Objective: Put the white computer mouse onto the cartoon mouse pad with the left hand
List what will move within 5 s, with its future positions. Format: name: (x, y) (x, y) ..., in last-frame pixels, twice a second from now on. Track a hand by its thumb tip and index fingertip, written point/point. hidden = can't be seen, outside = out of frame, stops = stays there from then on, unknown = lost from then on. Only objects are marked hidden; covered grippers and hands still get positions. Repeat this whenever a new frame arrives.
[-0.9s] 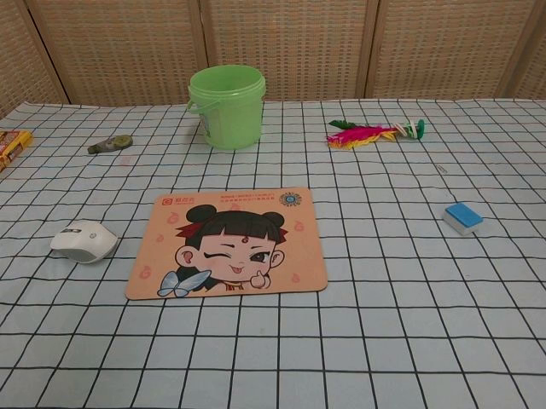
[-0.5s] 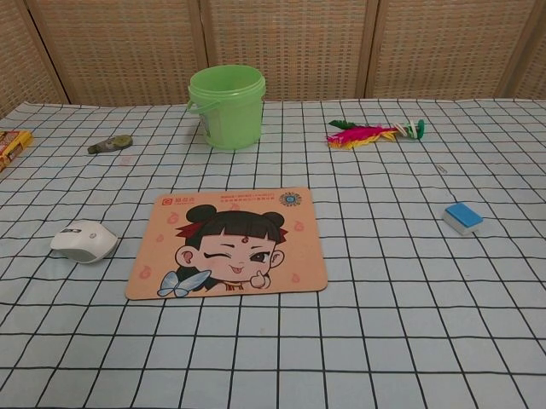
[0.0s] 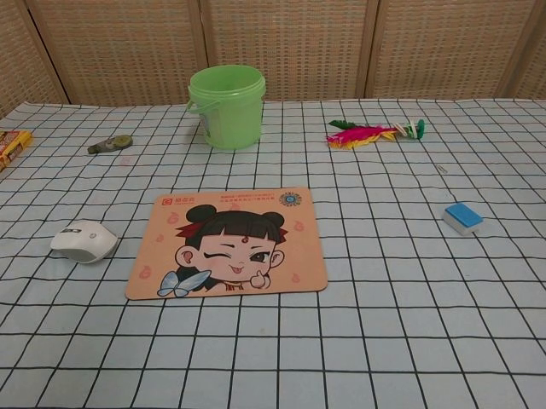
white computer mouse: (84, 241) (84, 241) (84, 241) (84, 241) (84, 242) (96, 228) (129, 211) (181, 201) (224, 226) (225, 248) (226, 252)
left robot hand: outside (0, 232)/(16, 171) (16, 245)/(52, 185) (41, 256)/(84, 200) (62, 259)/(96, 217) (81, 244)/(111, 212) (112, 224)/(148, 199) (160, 208)/(201, 193) (200, 228)/(247, 217) (203, 250)/(247, 239) (190, 239)/(253, 216)

